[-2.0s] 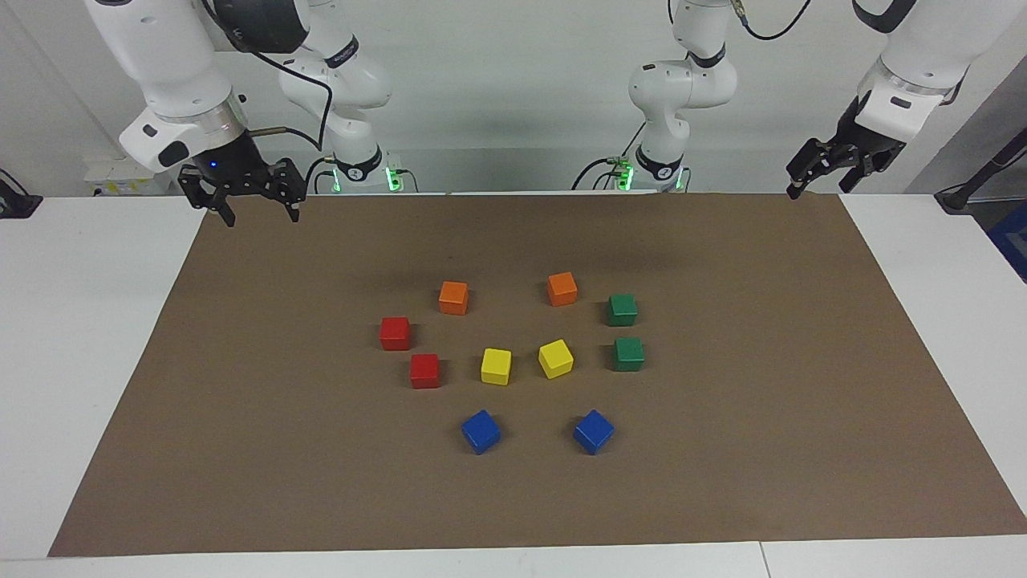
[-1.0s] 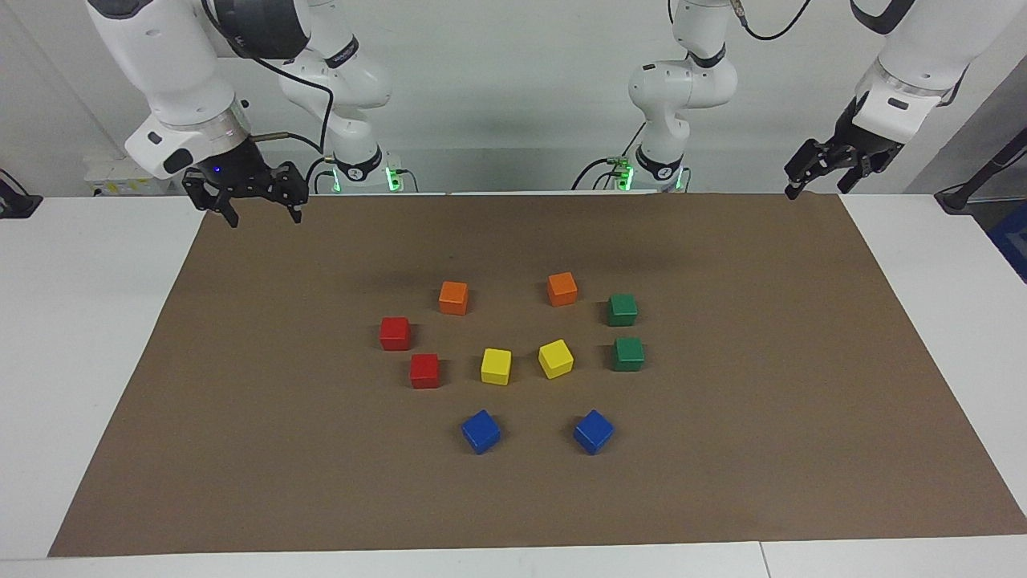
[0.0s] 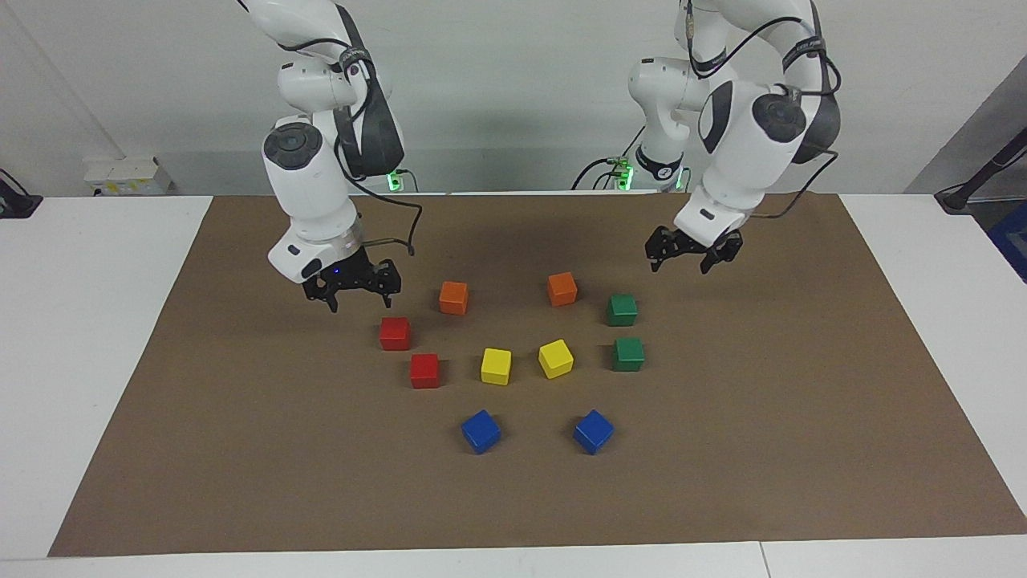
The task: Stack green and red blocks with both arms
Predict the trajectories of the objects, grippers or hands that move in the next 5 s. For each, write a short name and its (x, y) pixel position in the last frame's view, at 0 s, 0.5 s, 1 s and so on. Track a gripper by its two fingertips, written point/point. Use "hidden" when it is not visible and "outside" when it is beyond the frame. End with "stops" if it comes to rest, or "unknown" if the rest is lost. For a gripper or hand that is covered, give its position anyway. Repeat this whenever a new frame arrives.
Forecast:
red block: (395, 332) (395, 332) (395, 332) (395, 332) (379, 335) (324, 346) (292, 361) (290, 371) stops
green block: (621, 310) (621, 310) (621, 310) (621, 310) (621, 310) (621, 310) (622, 311) (720, 277) (793, 269) (786, 281) (782, 291)
robot's left gripper: (658, 268)/(703, 269) (622, 301)/(665, 301) (609, 316)/(651, 316) (601, 317)/(642, 314) (598, 317)/(638, 313) (601, 320)/(634, 317) (608, 320)/(631, 318) (702, 284)/(727, 284) (778, 272)/(802, 273) (770, 288)/(794, 289) (768, 298)/(791, 299)
robot's right gripper: (337, 308)/(386, 304) (357, 316)/(405, 313) (364, 328)/(410, 326) (368, 332)/(412, 330) (380, 331)/(410, 329) (317, 340)/(345, 337) (275, 359)/(303, 356) (280, 365)/(306, 362) (281, 368)/(307, 365) (277, 368)/(310, 365) (268, 354)/(317, 349)

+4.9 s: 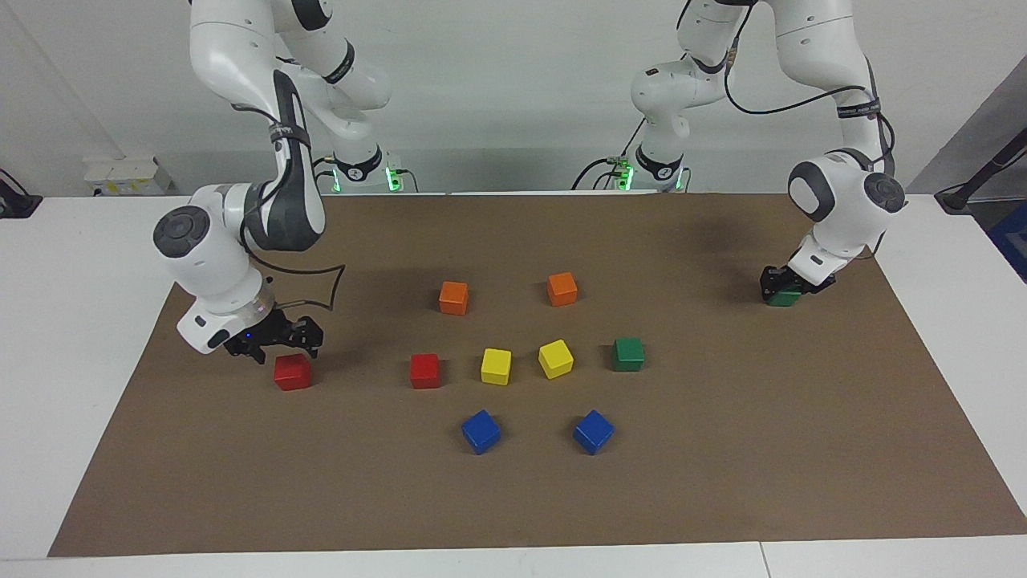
red block: (425, 371) (425, 371) (425, 371) (425, 371) (417, 367) (358, 355) (285, 354) stops
green block: (627, 353) (627, 353) (627, 353) (627, 353) (627, 353) (627, 353) (627, 353) (631, 351) (707, 319) (803, 278) (809, 281)
robot's left gripper: (768, 298)/(790, 299) (768, 298)/(796, 299) (790, 289)/(833, 292) (699, 307)/(746, 308) (625, 335)/(671, 340) (612, 349)/(657, 355) (605, 352)/(649, 358) (613, 353)/(638, 357) (708, 306)/(735, 309) (799, 278)/(824, 280) (796, 280)/(821, 282)
robot's right gripper: (265, 357)/(314, 352) (341, 342)/(393, 342) (389, 360)/(437, 363) (401, 371)/(445, 376) (410, 368)/(435, 370) (341, 350)/(370, 347) (273, 352)/(302, 350) (271, 356)/(299, 353) stops

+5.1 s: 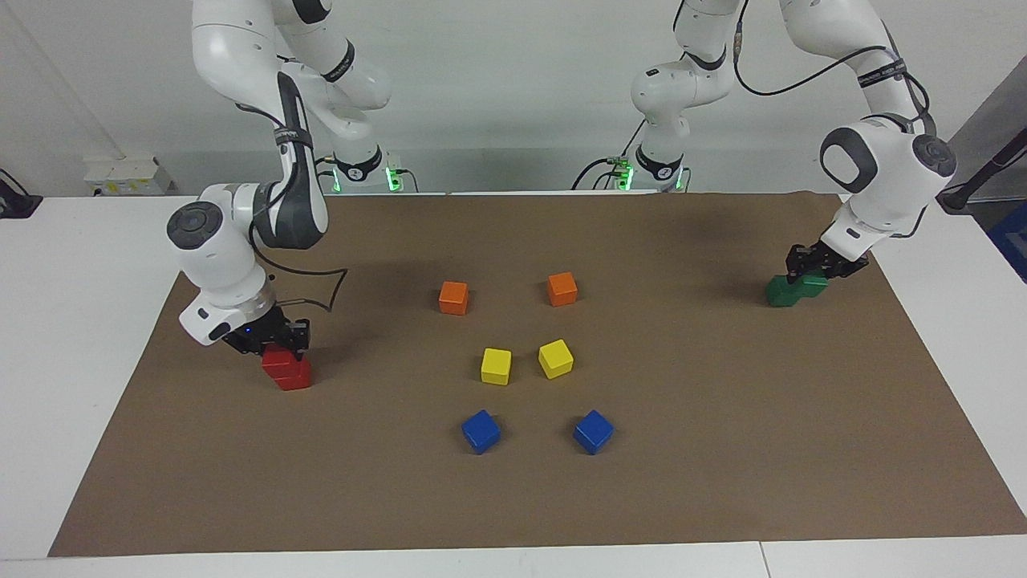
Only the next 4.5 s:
robot's left gripper: (793, 281)/(817, 283) (786, 282)/(810, 284) (784, 280)/(813, 284) (795, 271)/(838, 276) (821, 242)/(869, 239) (803, 203)/(851, 197) (798, 180)/(847, 174) (794, 195)/(844, 189) stops
robot's right gripper: (270, 359)/(298, 357) (272, 358)/(299, 356) (259, 357)/(307, 354) (242, 339)/(296, 335) (237, 223)/(294, 220) (233, 217)/(290, 216) (231, 219)/(288, 218) (238, 219)/(295, 217) (232, 219)/(289, 217) (228, 218)/(286, 218)

